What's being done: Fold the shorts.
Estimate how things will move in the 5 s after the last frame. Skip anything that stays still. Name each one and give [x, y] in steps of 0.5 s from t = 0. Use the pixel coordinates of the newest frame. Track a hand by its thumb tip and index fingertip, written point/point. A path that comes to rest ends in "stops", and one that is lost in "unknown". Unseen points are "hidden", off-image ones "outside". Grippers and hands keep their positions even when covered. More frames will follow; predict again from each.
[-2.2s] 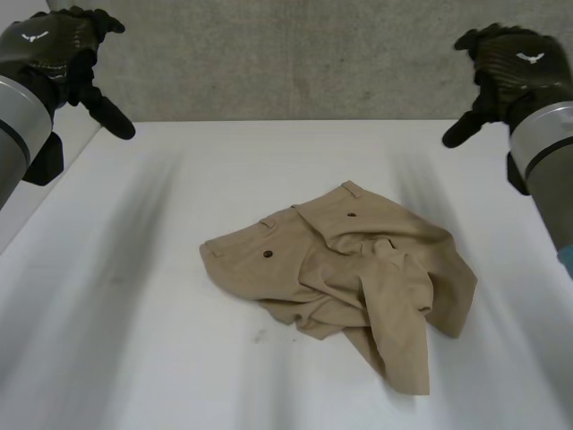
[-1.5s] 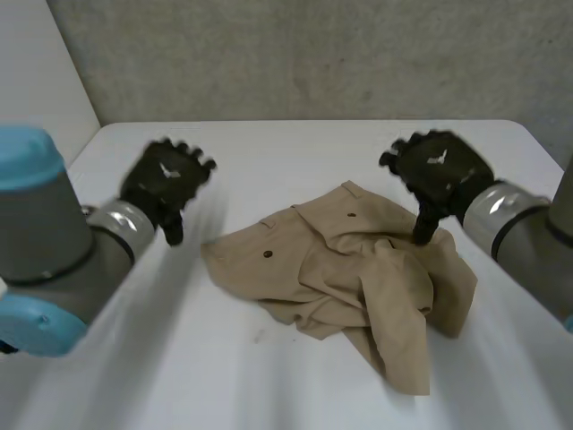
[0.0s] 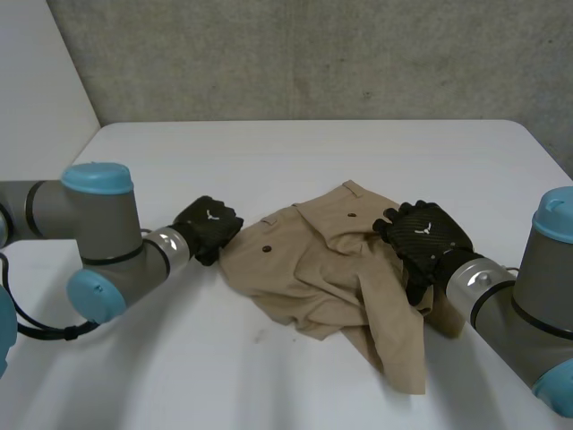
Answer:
khaki shorts: [351, 274] [319, 274] [288, 274] [256, 273] [254, 278] [252, 271] [256, 262] [269, 180] [279, 116] [288, 209] [288, 223]
left black-gloved robot hand: [209, 262]/[240, 224] [240, 252]/[268, 207] [270, 242]/[296, 189] [301, 233]/[324, 172] [199, 352]/[209, 314] [192, 343]/[203, 305] [184, 267]/[192, 239] [174, 197]/[182, 170] outside [193, 244]/[212, 196] [174, 269]/[186, 232]
right black-gloved robot hand: [414, 301]/[376, 227] [423, 291]/[389, 216] [433, 282]/[401, 206] [443, 272]/[414, 196] [408, 317]/[371, 271] [398, 278]/[372, 246] [413, 256]/[392, 229] [441, 231]/[421, 207] outside [392, 258]/[367, 214] [399, 283]/[384, 253]

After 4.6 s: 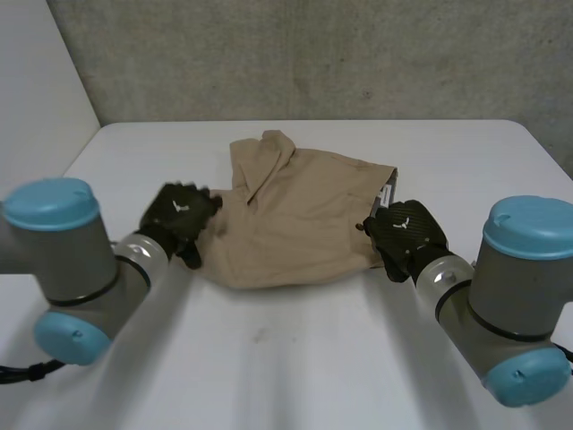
khaki shorts: [292, 217] [286, 224] [286, 225] [287, 223] [287, 221] [287, 261] [288, 316] [280, 312] [274, 309] stops
left black-gloved robot hand: [195, 265]/[219, 202] [169, 270]/[178, 239] [186, 285]/[199, 256] [192, 277]/[200, 255] [191, 263]/[196, 247] [178, 322]/[188, 308] [176, 405]/[191, 391] [187, 322]/[200, 307] [191, 250]/[206, 226] [174, 224]/[197, 178] [165, 230]/[176, 213]
right black-gloved robot hand: [394, 277]/[365, 228] [400, 284]/[389, 259] [398, 289]/[387, 264] [399, 289]/[387, 265] [400, 288]/[388, 264] [416, 323]/[400, 301] [435, 371]/[414, 352] [428, 360]/[407, 341] [422, 352]/[402, 334] stops

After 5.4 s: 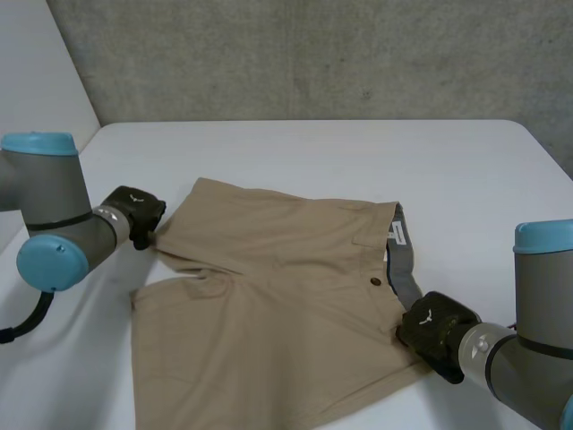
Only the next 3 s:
khaki shorts: [270, 309] [272, 299] [273, 289] [274, 282] stops
left black-gloved robot hand: [145, 245]/[154, 229] [182, 294]/[192, 252] [219, 343]/[229, 275] [238, 380]/[249, 299] [181, 372]/[198, 325] [211, 391]/[228, 327] [229, 403]/[245, 329]
right black-gloved robot hand: [420, 354]/[400, 336] [415, 328]/[396, 309] [411, 303]/[393, 282] [407, 282]/[389, 261] stops

